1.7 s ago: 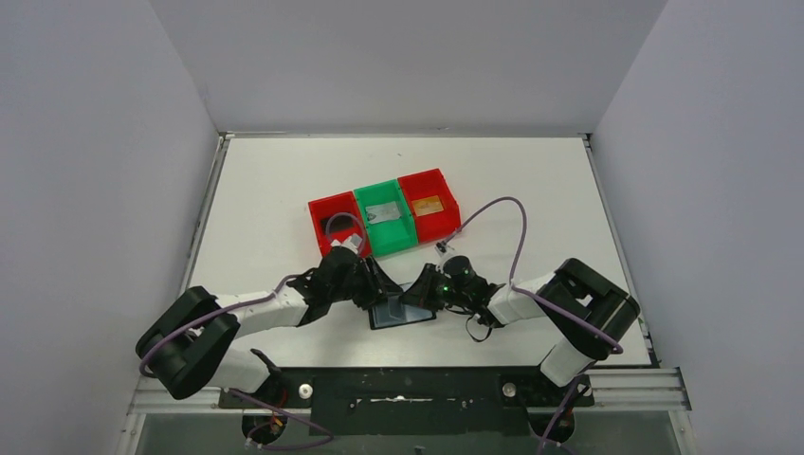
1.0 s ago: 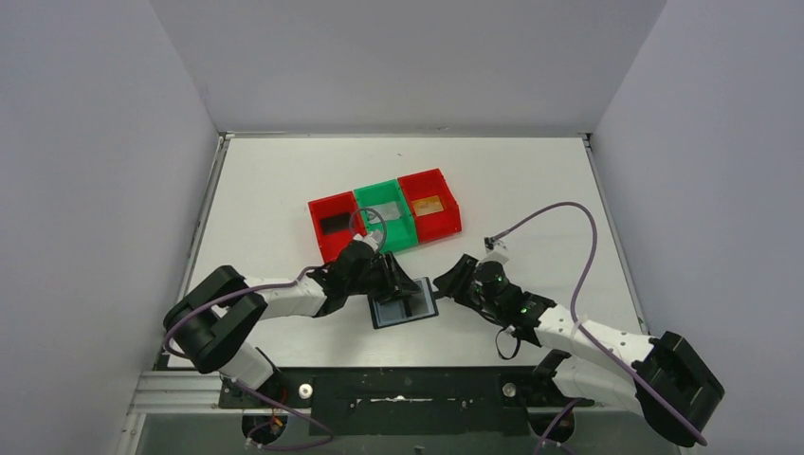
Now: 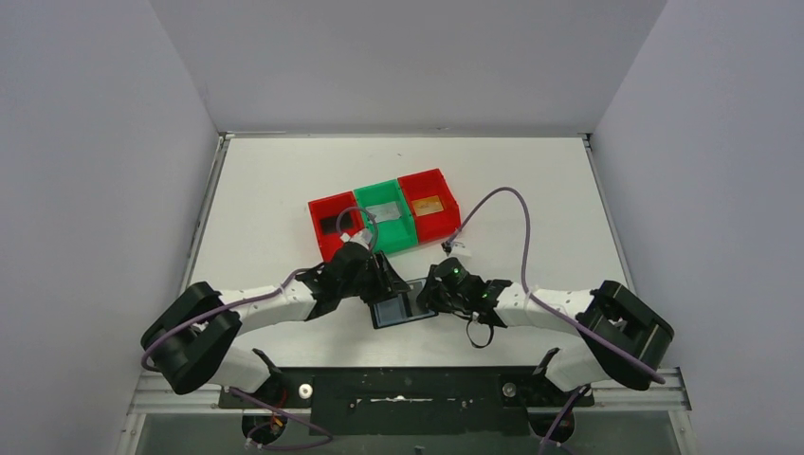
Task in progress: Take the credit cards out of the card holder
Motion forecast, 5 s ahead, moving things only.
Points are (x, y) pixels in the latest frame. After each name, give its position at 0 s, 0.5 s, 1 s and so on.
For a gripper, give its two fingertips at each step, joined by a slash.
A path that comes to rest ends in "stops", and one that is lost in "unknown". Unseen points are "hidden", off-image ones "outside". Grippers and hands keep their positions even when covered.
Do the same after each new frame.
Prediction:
robot's left gripper: (399, 293)/(409, 288) (403, 301)/(414, 295) (406, 301)/(418, 296) (401, 299)/(414, 294) (404, 298)/(417, 294) (405, 299)/(407, 298) (404, 299)/(404, 299) (400, 304)/(400, 304) (403, 305)/(407, 303) (404, 305)/(404, 305) (397, 306)/(397, 306)

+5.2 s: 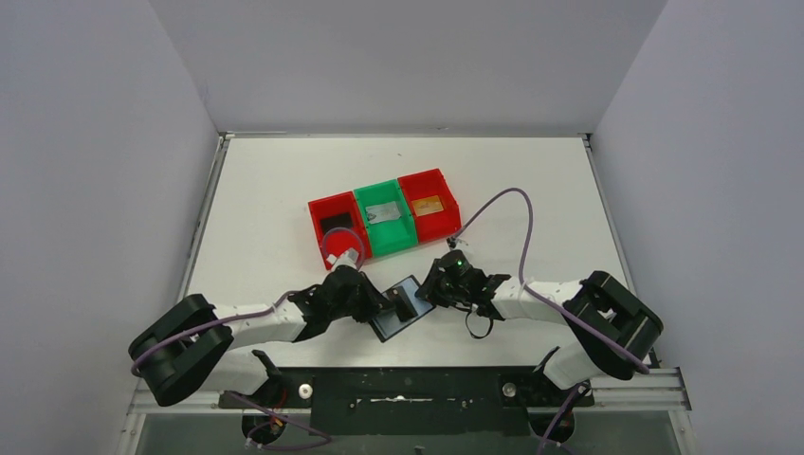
black credit card: (402, 303) (403, 300) (403, 300) (400, 299) (394, 298) (391, 295) (387, 288) (391, 285) stops
robot's left gripper: (395, 306)/(395, 306) (399, 306)/(400, 305) (400, 307)/(401, 306) (398, 304)/(398, 304) (391, 301)/(391, 301) (387, 298)/(387, 298) (380, 291)/(380, 291) (384, 289)/(384, 289) (387, 288)/(387, 288) (384, 287)/(384, 287) (354, 275)/(367, 272)
robot's right gripper: (416, 295)/(418, 296) (414, 295)/(415, 295) (413, 295)/(413, 295) (417, 295)/(417, 295) (423, 297)/(426, 299) (405, 289)/(419, 293) (394, 281)/(408, 283) (391, 278)/(400, 280) (392, 279)/(394, 280) stops

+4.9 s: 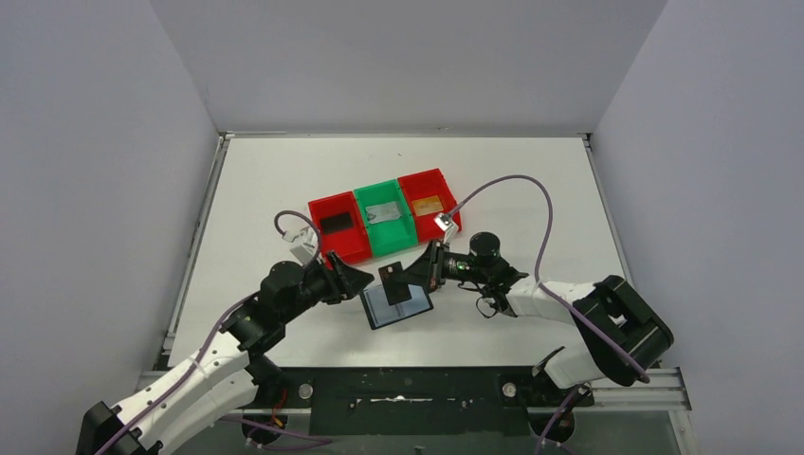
black credit card: (394, 283) (384, 263) (363, 243) (337, 227) hidden hidden hidden hidden (335, 222) stops
robot's left gripper: (361, 278)/(372, 275) (302, 267)/(331, 252) (253, 272)/(280, 249) (246, 268)/(274, 245) (242, 267)/(269, 243) (238, 266)/(265, 241) (236, 266)/(263, 241) (236, 266)/(263, 241) (236, 266)/(263, 241) (238, 266)/(265, 242) (243, 267)/(270, 243)
robot's right gripper: (396, 278)/(396, 278) (383, 259)/(383, 259) (371, 242)/(371, 242) (346, 228)/(346, 228) (333, 222)/(333, 222) (329, 219)/(329, 219) (330, 221)/(330, 219) (329, 227)/(329, 207) (323, 220)/(328, 193) (388, 165)/(423, 155) (397, 200)/(430, 193)

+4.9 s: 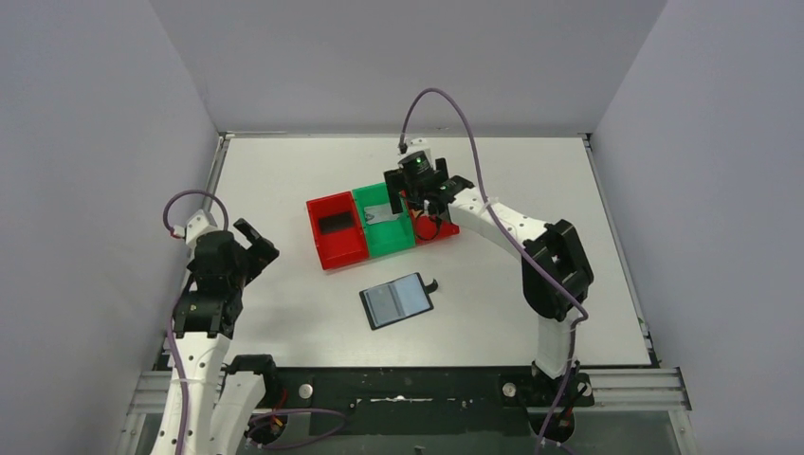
black credit card: (335, 222) (335, 222) (355, 220) (379, 220) stops
red and green three-bin tray: (383, 220) (383, 220) (402, 223) (424, 228) (432, 229) stops
robot's left gripper: (242, 267)/(269, 243) (245, 266)/(272, 243) (246, 265)/(273, 242) (284, 262)/(309, 247) (334, 291)/(357, 281) (305, 286)/(324, 268) (300, 292)/(320, 273) (301, 293)/(322, 274) (342, 286)/(363, 273) (377, 294)/(395, 284) (398, 302)/(411, 294)
robot's right gripper: (398, 199)/(431, 192) (398, 202)/(430, 198) (417, 217)/(449, 216) (441, 225)/(474, 224) (437, 216)/(470, 214) (376, 281)/(407, 274) (372, 303)/(395, 296) (378, 300)/(386, 298) (391, 295)/(396, 295) (397, 294)/(402, 296) (401, 292)/(406, 295)

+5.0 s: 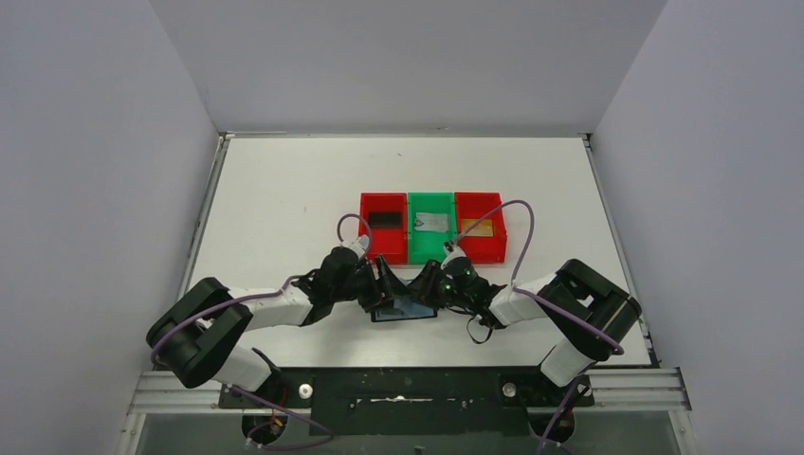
robot's left gripper: (399, 301)/(412, 293) (408, 295)/(417, 289) (419, 298)/(428, 292) (413, 282)/(424, 278) (333, 281)/(346, 271) (311, 290)/(323, 279) (319, 291)/(332, 281) (348, 293)/(362, 284) (364, 294)/(377, 286) (380, 294)/(393, 287) (392, 295)/(403, 288)
robot's right gripper: (401, 292)/(406, 295) (406, 287)/(418, 293) (439, 278)/(449, 285) (439, 282)/(446, 286) (383, 286)/(402, 286) (385, 299)/(407, 295) (388, 297)/(399, 295) (397, 294)/(397, 294) stops

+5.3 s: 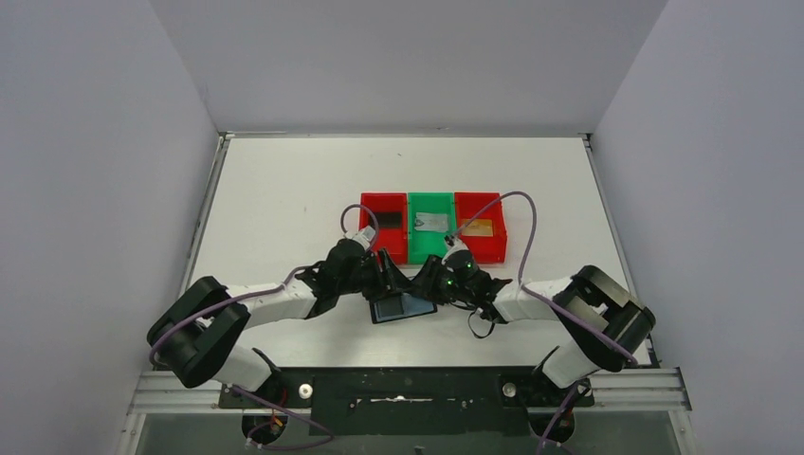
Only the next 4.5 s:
robot's right gripper: (403, 289)/(410, 292) (438, 283)/(446, 287) (422, 290)/(424, 290) (414, 288)/(417, 288) (422, 292)/(424, 292) stops

